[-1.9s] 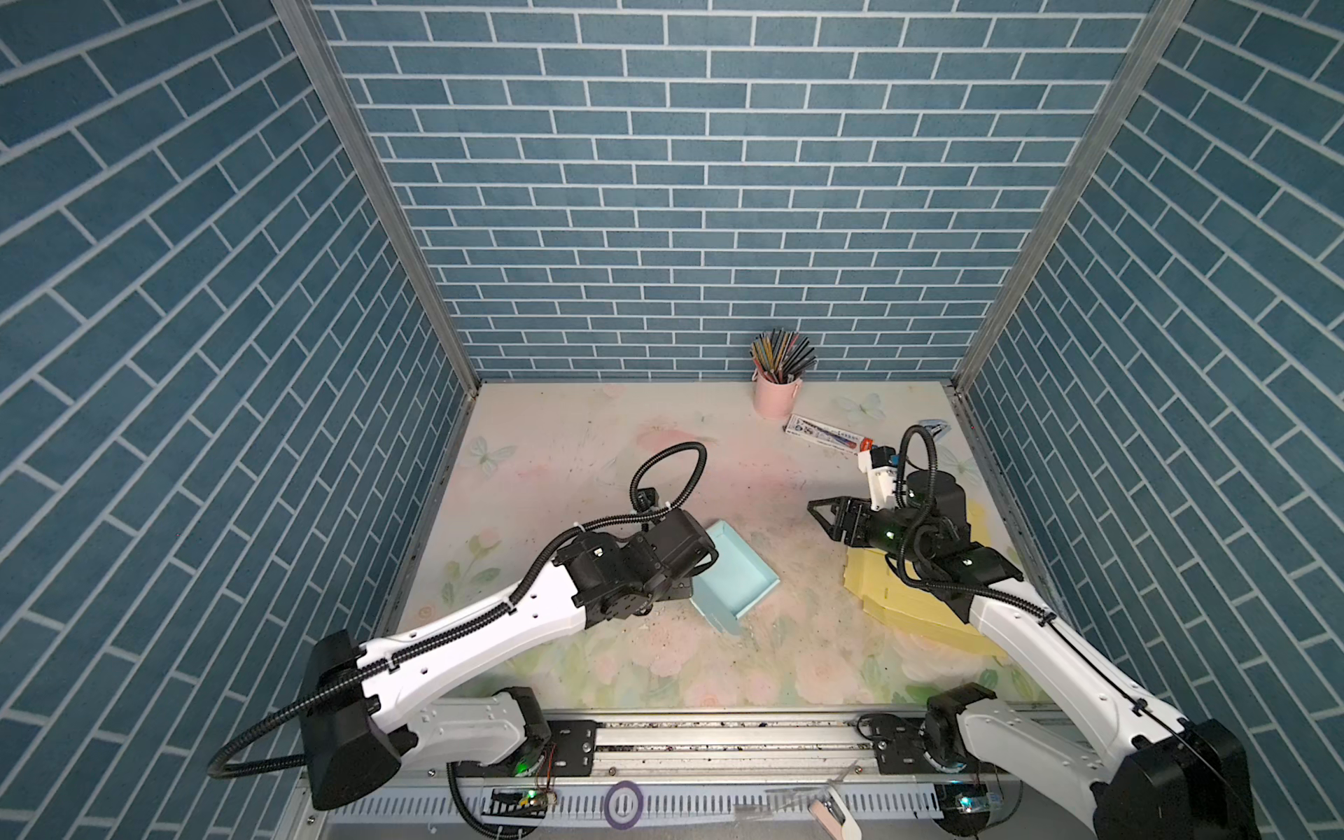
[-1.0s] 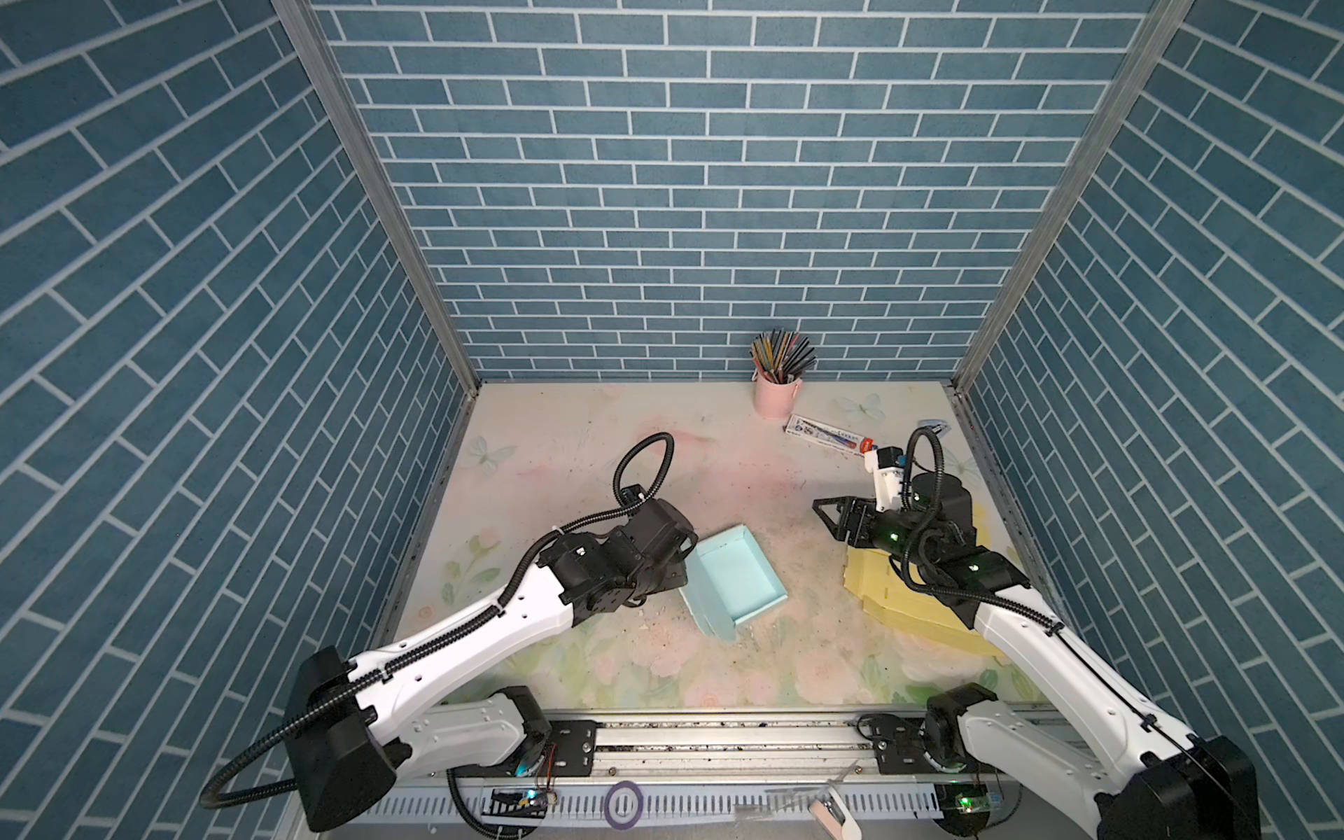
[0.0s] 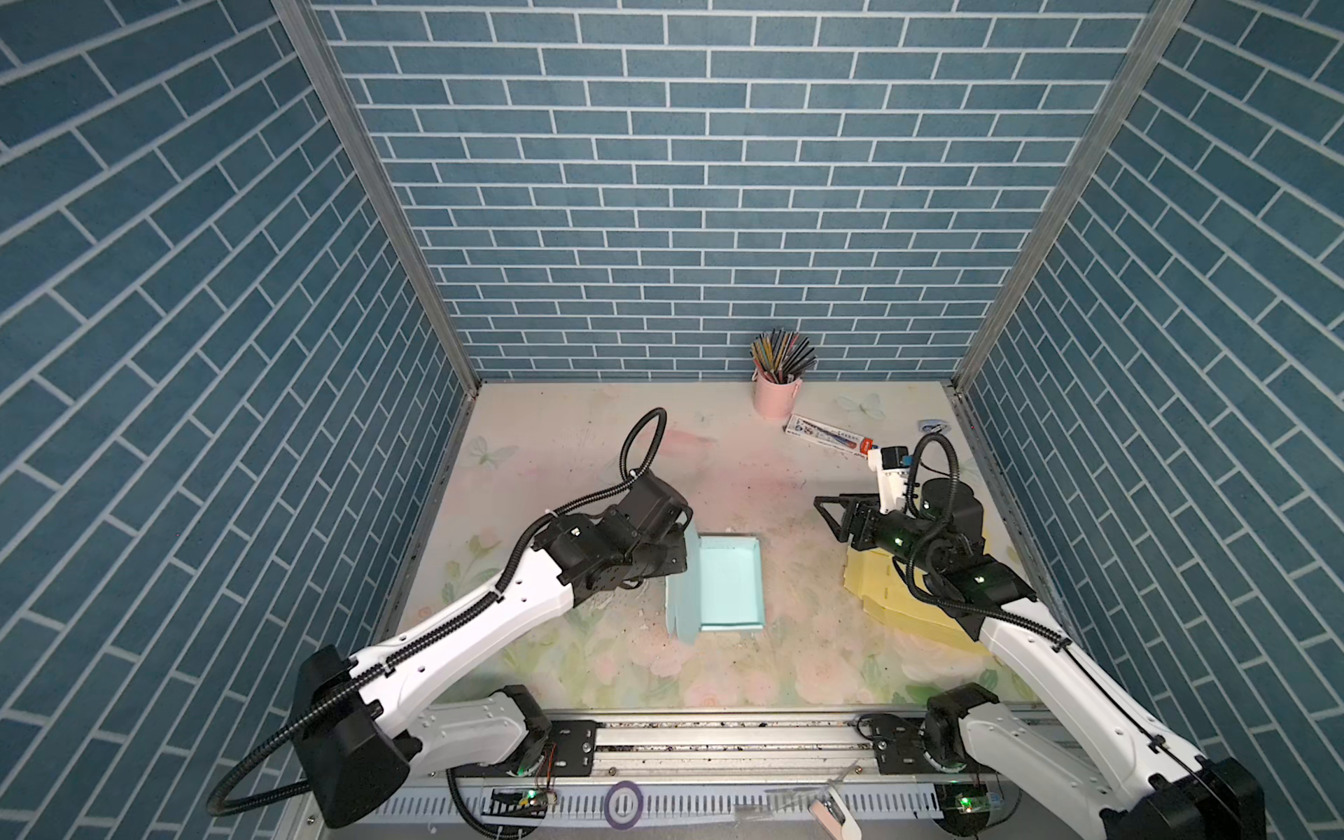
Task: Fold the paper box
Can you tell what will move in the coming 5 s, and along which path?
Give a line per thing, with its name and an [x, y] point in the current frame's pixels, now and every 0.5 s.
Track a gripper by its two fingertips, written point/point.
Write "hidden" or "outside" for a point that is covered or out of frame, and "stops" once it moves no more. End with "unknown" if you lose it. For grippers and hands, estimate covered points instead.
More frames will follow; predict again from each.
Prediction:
light blue paper box: [716, 582] [717, 582] [718, 583] [718, 582] [714, 574] [714, 568] [718, 564] [719, 557] [722, 551] stops
robot's left gripper: [672, 550]/[672, 550] [701, 517]/[701, 517] [706, 524]/[706, 524] [712, 531]/[712, 531] [712, 529]/[713, 529] [685, 512]/[708, 535] [642, 531]/[673, 542] [655, 522]/[683, 528] [644, 525]/[683, 535] [661, 518]/[689, 525] [668, 523]/[674, 524]
robot's right gripper: [817, 499]/[840, 498] [795, 500]/[811, 479] [767, 528]/[772, 501] [751, 527]/[754, 502] [749, 526]/[750, 516] [750, 524]/[750, 521] [751, 521]/[752, 519] [754, 516]/[755, 514] [762, 512]/[763, 509] stops

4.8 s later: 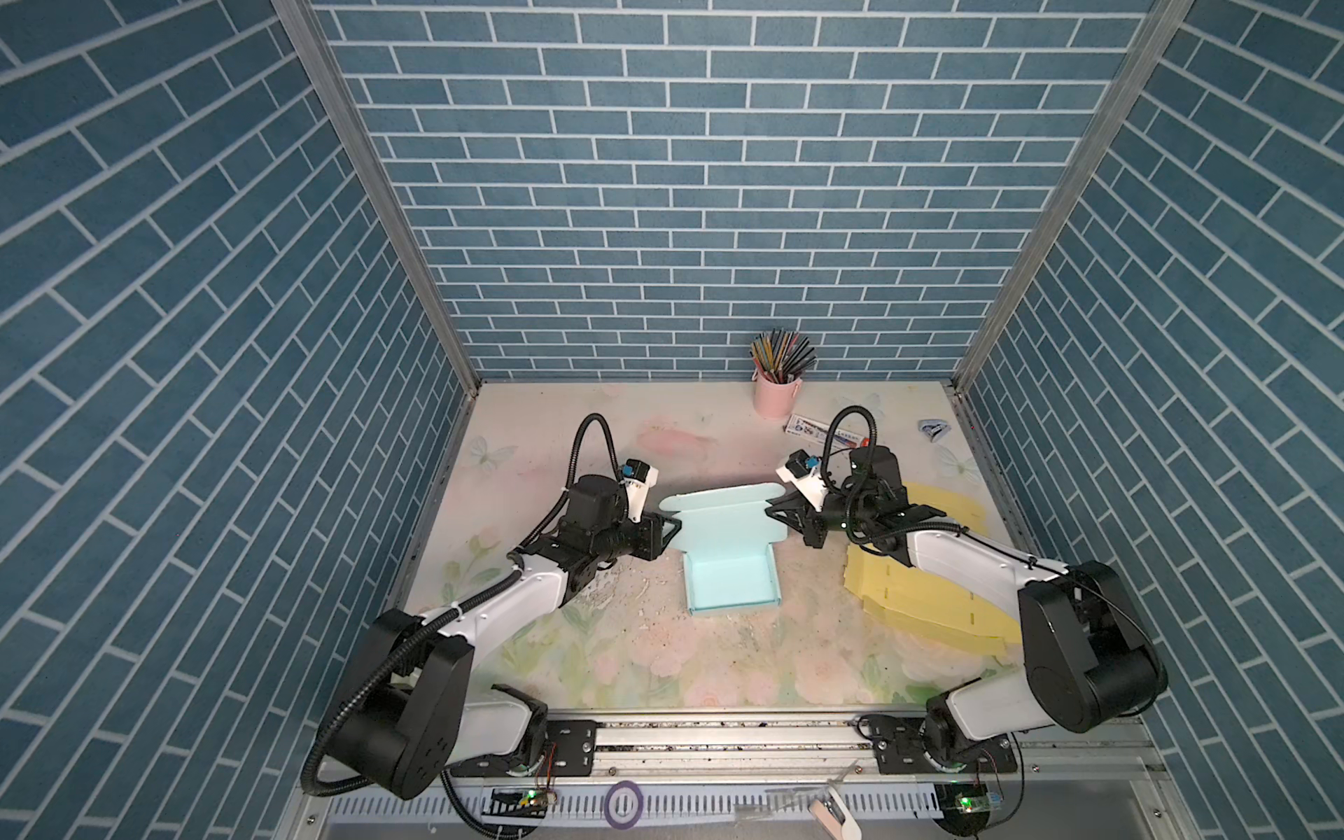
light blue paper box: [729, 548] [728, 547] [727, 543] [727, 540] [727, 535] [727, 535] [727, 535] [719, 528] [707, 515] [704, 501] [706, 499]
robot's left gripper: [667, 521]/[680, 525] [672, 525]/[674, 526] [680, 526]/[680, 526] [675, 523]/[675, 523] [675, 522]/[675, 522] [676, 522]/[676, 522] [675, 522]/[675, 522] [672, 520]/[672, 520] [658, 492]/[658, 492] stops
robot's right gripper: [766, 512]/[767, 509] [769, 511]/[770, 509] [776, 507]/[779, 503] [782, 505]/[785, 502] [776, 502]/[789, 489] [764, 496]/[774, 483] [764, 500]/[771, 491] [762, 499]/[763, 497] [741, 488]/[743, 486] stops

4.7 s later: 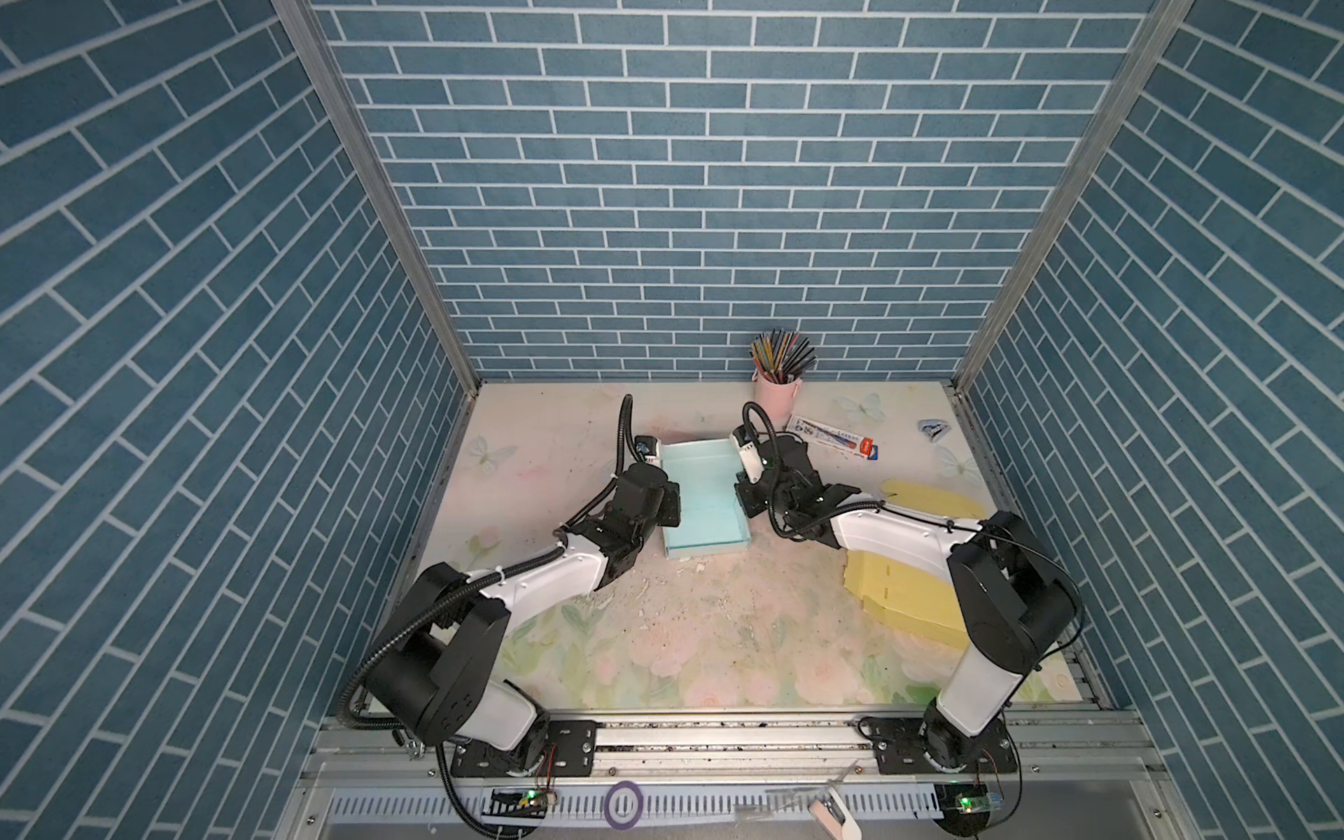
light blue paper box: [703, 496] [707, 501] [703, 515] [703, 521] [705, 523] [709, 525] stops
robot's left gripper: [666, 483]/[666, 483] [669, 497]/[669, 497] [667, 516]/[667, 516] [664, 531]/[664, 531] [667, 533]/[667, 533] [670, 534]/[672, 534] [667, 537]/[683, 539] [647, 568]/[696, 579] [651, 518]/[698, 525] [659, 521]/[698, 522] [663, 533]/[691, 533]
robot's right gripper: [737, 477]/[741, 475] [737, 485]/[742, 482] [736, 510]/[741, 507] [731, 534]/[741, 527] [733, 556]/[758, 535] [753, 502]/[784, 491] [740, 518]/[769, 513] [738, 519]/[764, 514] [741, 522]/[765, 518] stops

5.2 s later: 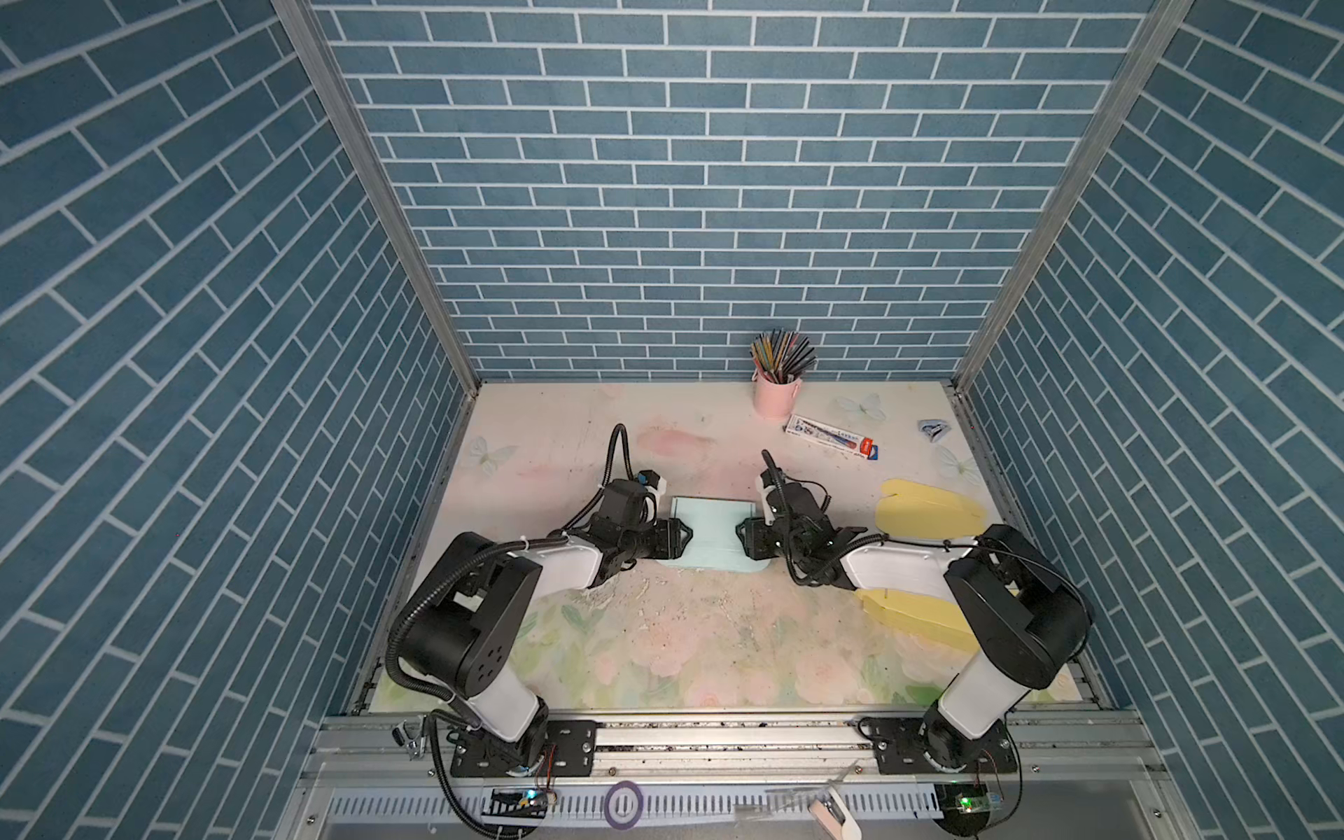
light blue paper box: [714, 533] [714, 535] [714, 554] [715, 571] stops
robot's left gripper: [666, 534]/[690, 534] [671, 552]/[692, 554] [669, 568]/[691, 571] [672, 589]/[695, 594] [658, 589]/[684, 595] [666, 612]/[695, 624] [666, 612]/[701, 624] [669, 616]/[704, 627] stops
robot's right gripper: [739, 530]/[760, 527] [736, 539]/[756, 537] [733, 558]/[753, 554] [738, 576]/[758, 571] [750, 578]/[771, 573] [753, 597]/[778, 588] [745, 606]/[773, 595] [738, 610]/[766, 601] stops

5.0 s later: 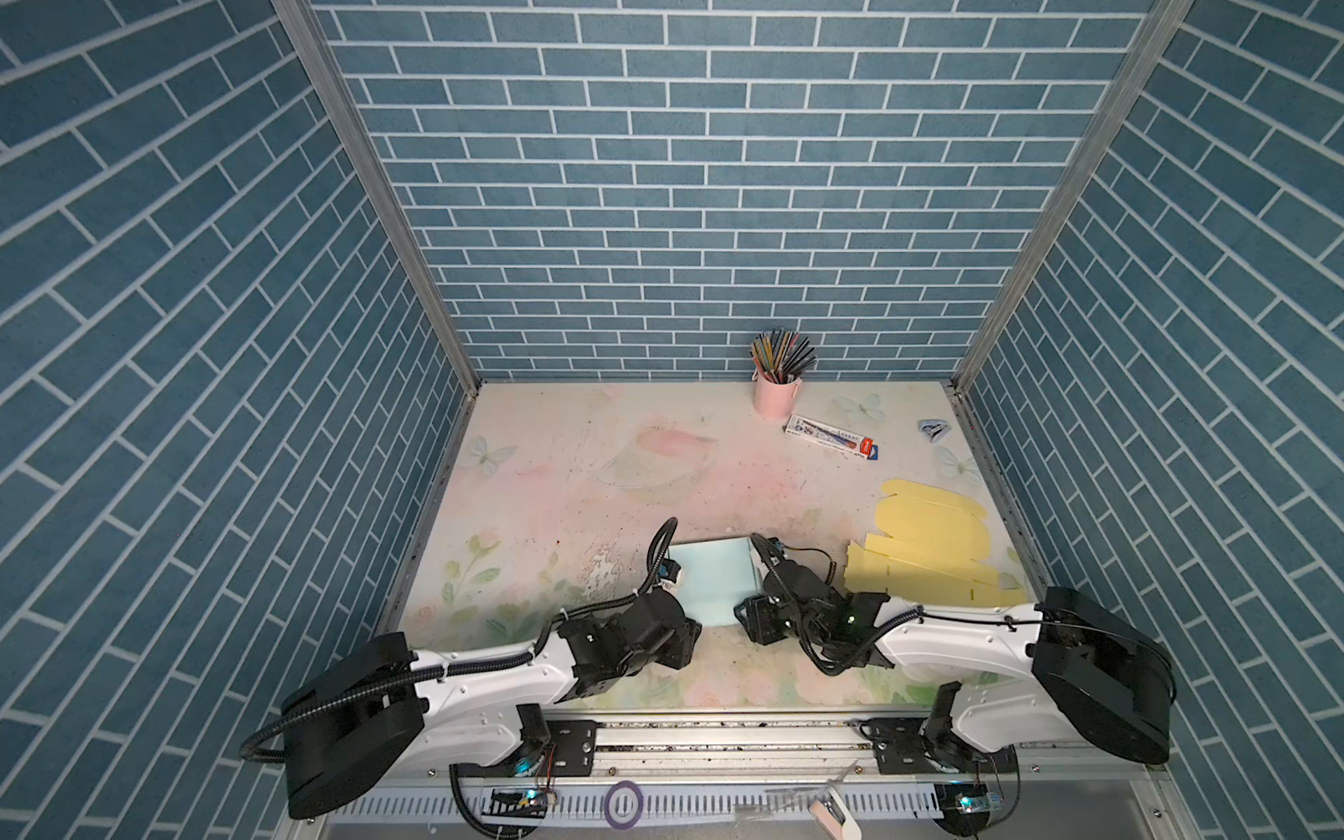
robot's left gripper: [674, 622]/[700, 629] [676, 616]/[699, 623] [672, 603]/[694, 609] [674, 597]/[695, 604] [675, 599]/[696, 606] [679, 596]/[699, 603] [687, 591]/[707, 598] [687, 592]/[707, 600] [686, 587]/[707, 594] [666, 567]/[694, 574] [675, 556]/[702, 560]
robot's right gripper: [736, 612]/[761, 604] [736, 610]/[760, 603] [734, 611]/[759, 604] [737, 603]/[762, 596] [767, 567]/[795, 561] [746, 538]/[771, 529] [769, 586]/[795, 580] [749, 580]/[774, 576] stops

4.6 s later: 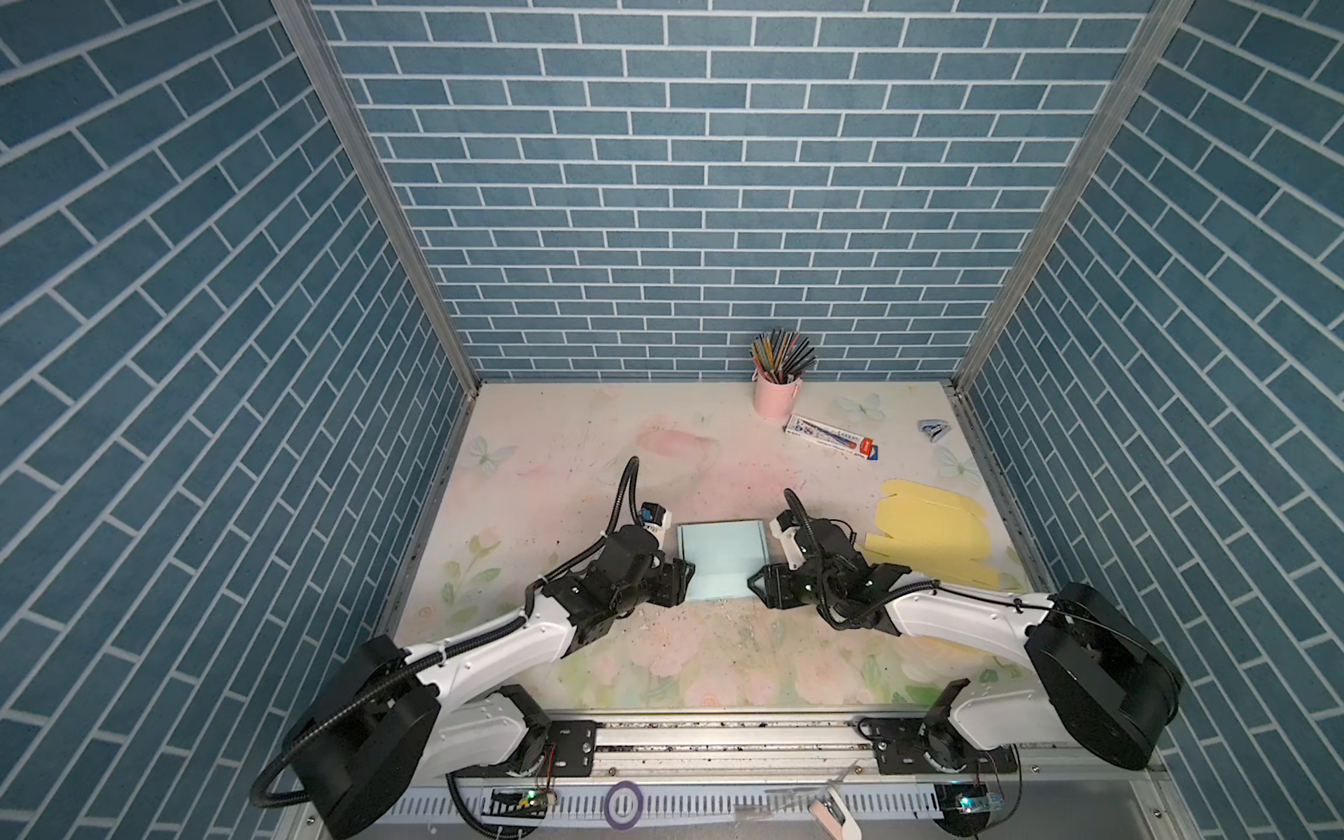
robot's left gripper: [665, 562]/[693, 568] [679, 555]/[704, 558] [668, 547]/[701, 551] [662, 583]/[687, 587] [681, 591]/[701, 595] [650, 569]/[684, 575] [663, 576]/[691, 580] [670, 574]/[693, 577] stops

